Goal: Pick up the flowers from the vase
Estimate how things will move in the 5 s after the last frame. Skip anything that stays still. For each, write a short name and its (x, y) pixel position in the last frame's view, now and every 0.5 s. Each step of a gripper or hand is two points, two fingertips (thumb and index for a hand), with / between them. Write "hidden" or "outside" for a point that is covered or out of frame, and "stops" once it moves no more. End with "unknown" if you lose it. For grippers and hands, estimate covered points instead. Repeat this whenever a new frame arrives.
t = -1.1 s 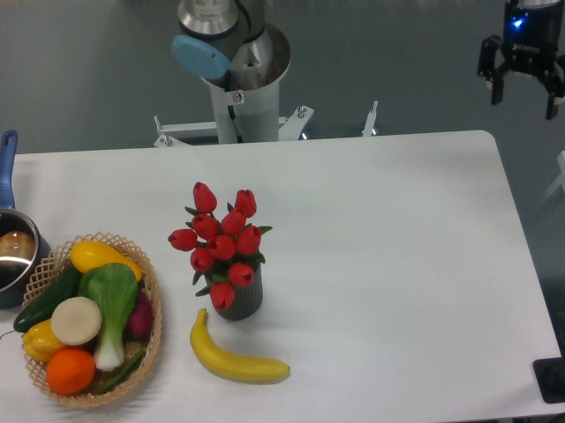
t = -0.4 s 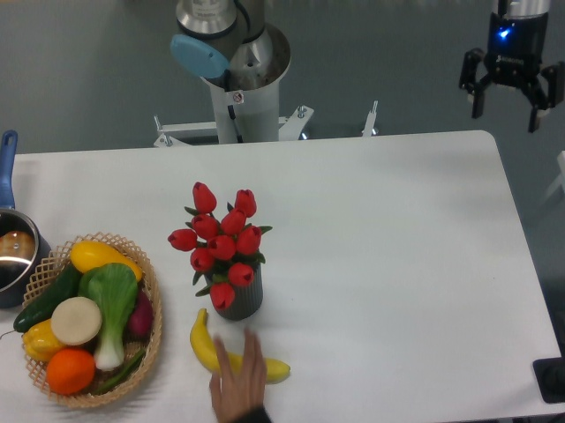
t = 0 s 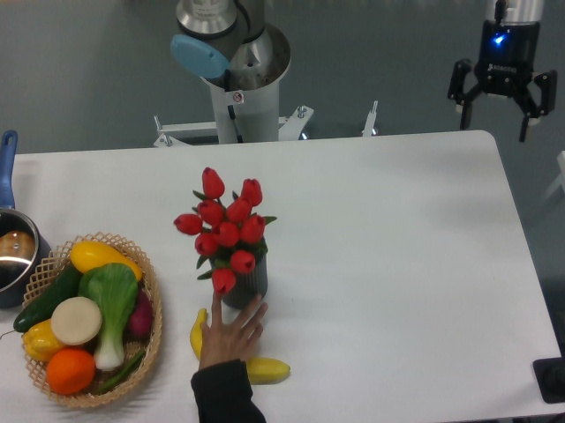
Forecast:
red tulip bouquet: (226, 229) (237, 205) stops
dark ribbed vase: (240, 265) (247, 245) stops
human hand: (205, 325)/(216, 293) (200, 367)/(207, 339) outside outside outside outside outside outside outside outside outside
gripper: (520, 137)/(466, 126) (521, 143)/(461, 135) (444, 190)/(389, 172) (374, 214)/(326, 189) (318, 213)/(276, 185) (275, 216)/(238, 184) (261, 222)/(226, 189) (263, 234)/(229, 200) (257, 239)/(223, 204) (242, 235)/(227, 218) (243, 234)/(227, 217)

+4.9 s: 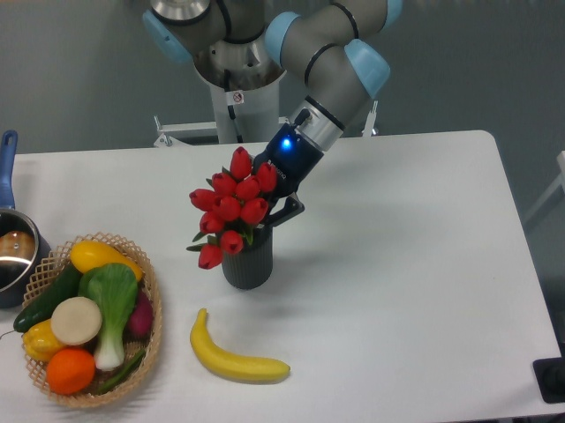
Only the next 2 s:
red tulip bouquet: (233, 207) (239, 194) (259, 173) (292, 147) (325, 121)
gripper: (241, 234)/(226, 218) (246, 227)/(227, 210) (244, 206)/(222, 188) (264, 187)/(238, 168) (320, 160)/(289, 142)

